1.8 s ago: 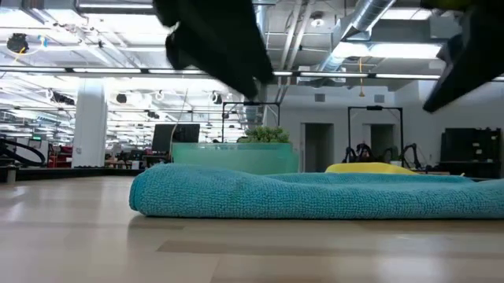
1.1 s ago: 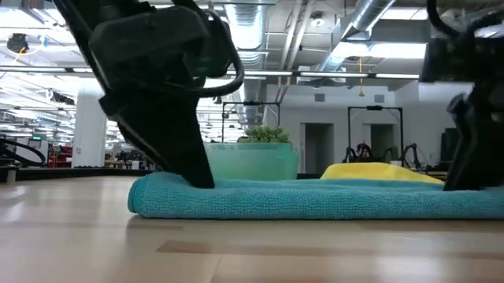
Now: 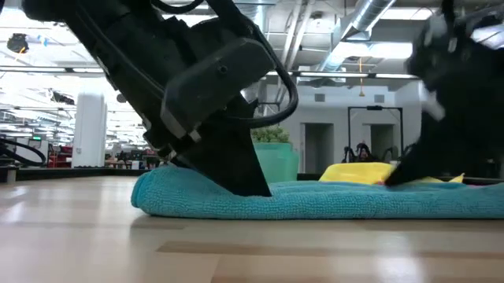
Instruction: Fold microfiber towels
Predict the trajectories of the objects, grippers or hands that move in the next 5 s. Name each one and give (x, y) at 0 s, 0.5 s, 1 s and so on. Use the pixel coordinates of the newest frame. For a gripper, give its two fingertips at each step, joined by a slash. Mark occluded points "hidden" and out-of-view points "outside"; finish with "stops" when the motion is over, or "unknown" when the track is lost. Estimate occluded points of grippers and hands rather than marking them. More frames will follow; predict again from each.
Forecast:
teal microfiber towel: (318, 197) (317, 199) (316, 191) (315, 176) (295, 197) (290, 201) stops
robot's left gripper: (245, 205)/(261, 211) (220, 151)/(234, 145) (189, 215)/(190, 216) (211, 128)/(214, 127) (157, 219)/(157, 224) (135, 178)/(127, 184) (179, 105)/(199, 94) (166, 204)/(170, 207) (168, 204)/(172, 206) (163, 208)/(172, 213) (164, 209)/(173, 214)
robot's right gripper: (385, 182)/(391, 181) (409, 177)/(413, 178) (421, 202)/(423, 201) (394, 159)/(398, 161) (391, 168)/(396, 169) (407, 200)/(411, 200) (406, 201)/(410, 201) (409, 199)/(414, 200) (444, 140)/(469, 161) (465, 201)/outside (463, 208)/(482, 217)

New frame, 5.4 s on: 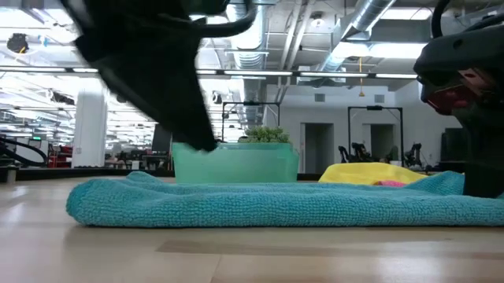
teal microfiber towel: (290, 203) (290, 203) (290, 203) (295, 202) (309, 188) (300, 179) (298, 173) (298, 166) (299, 162) (287, 166) (272, 173)
robot's left gripper: (202, 148)/(211, 150) (324, 147)/(328, 146) (298, 187)/(298, 187) (287, 196)/(287, 196) (302, 204)/(302, 204) (260, 104)/(260, 104) (239, 212)/(239, 212) (295, 205)/(295, 205) (296, 138)/(296, 138) (195, 132)/(195, 132) (150, 152)/(150, 152)
robot's right gripper: (470, 212)/(472, 213) (475, 211)/(478, 213) (475, 211)/(478, 212) (468, 193)/(470, 194) (400, 109)/(402, 112) (367, 86)/(368, 89) (367, 87)/(369, 90) (326, 48)/(328, 52) (317, 47)/(319, 52) (308, 60)/(311, 64) (269, 88)/(272, 93)

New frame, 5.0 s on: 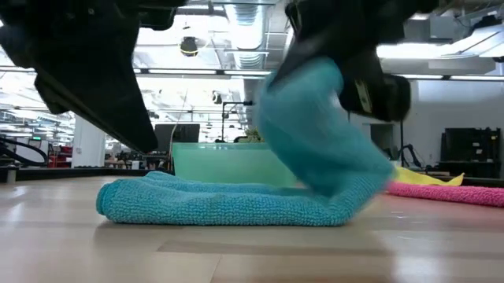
teal microfiber towel: (272, 173) (270, 175) (272, 177) (277, 179) (281, 181) (282, 185) (282, 189) (272, 193) (259, 195) (256, 195) (268, 194)
robot's left gripper: (150, 152)/(150, 152) (122, 199)/(122, 199) (152, 209)/(152, 209) (160, 207)/(160, 207) (174, 203)/(174, 203) (173, 203)/(173, 203) (177, 202)/(177, 202) (200, 177)/(200, 177) (202, 80)/(202, 80) (254, 142)/(254, 142) (189, 180)/(189, 180)
robot's right gripper: (269, 88)/(272, 93) (251, 102)/(255, 107) (233, 117)/(237, 124) (228, 118)/(241, 138) (213, 99)/(238, 139) (317, 87)/(331, 113) (270, 153)/(287, 170) (258, 168)/(271, 177) (252, 205)/(266, 213) (246, 200)/(259, 208) (250, 189)/(263, 199)

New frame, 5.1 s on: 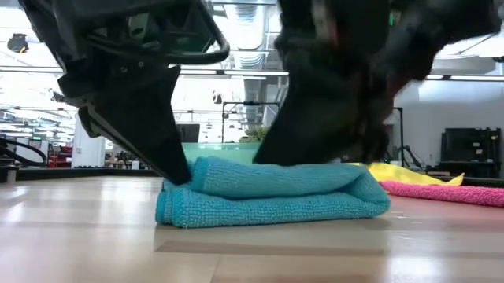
teal microfiber towel: (270, 193) (270, 192) (270, 193) (269, 195) (273, 191) (281, 181) (290, 171) (274, 158) (243, 143) (232, 148) (235, 166)
robot's left gripper: (186, 183)/(186, 183) (197, 116)/(197, 116) (251, 141)/(251, 141) (212, 219)/(212, 219) (208, 222)/(208, 222) (203, 225)/(203, 225) (184, 146)/(184, 146) (132, 49)/(132, 49) (125, 46)/(125, 46) (130, 48)/(130, 48) (133, 48)/(133, 48)
robot's right gripper: (257, 167)/(269, 178) (311, 149)/(330, 165) (328, 166)/(350, 183) (328, 165)/(354, 186) (314, 185)/(343, 206) (317, 207)/(320, 209) (340, 200)/(343, 203) (283, 70)/(285, 74) (248, 74)/(249, 76) (255, 145)/(257, 147) (250, 140)/(271, 158)

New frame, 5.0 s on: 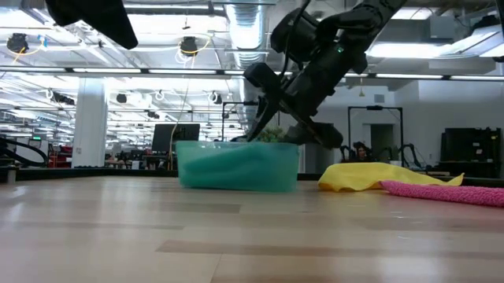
teal microfiber towel: (235, 166) (247, 175) stops
yellow microfiber towel: (380, 178) (380, 178) (380, 178) (380, 178) (380, 178) (379, 174) (375, 157) (367, 136) (364, 133) (361, 133) (361, 128)
translucent green plastic bin: (238, 166) (248, 167) stops
robot's left gripper: (133, 48)/(133, 48) (135, 48)/(135, 48) (149, 53)/(149, 53) (169, 17)/(170, 13) (167, 17)/(171, 7) (166, 25)/(171, 15) (192, 14)/(199, 3) (259, 57)/(273, 46) (303, 64)/(326, 39) (313, 103)/(338, 78) (355, 105)/(384, 77)
robot's right gripper: (250, 140)/(271, 158) (262, 119)/(285, 131) (301, 125)/(316, 127) (338, 119)/(339, 119) (342, 180)/(339, 174) (356, 188)/(356, 187) (363, 104)/(363, 104) (344, 28)/(345, 29) (326, 19)/(326, 19) (313, 15)/(313, 15) outside

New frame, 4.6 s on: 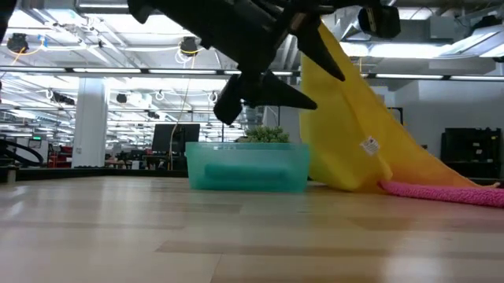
yellow microfiber towel: (360, 132) (361, 127) (361, 120) (361, 114) (361, 108) stops
robot's left gripper: (317, 104)/(343, 79) (357, 107)/(388, 79) (350, 115)/(380, 93) (334, 136)/(363, 117) (324, 155)/(339, 147) (340, 138)/(340, 138) (343, 100)/(343, 100) (336, 117)/(369, 94) (291, 76)/(325, 52) (297, 81)/(327, 64) (305, 73)/(335, 55)
robot's right gripper: (312, 11)/(312, 11) outside outside outside outside outside outside outside outside outside outside

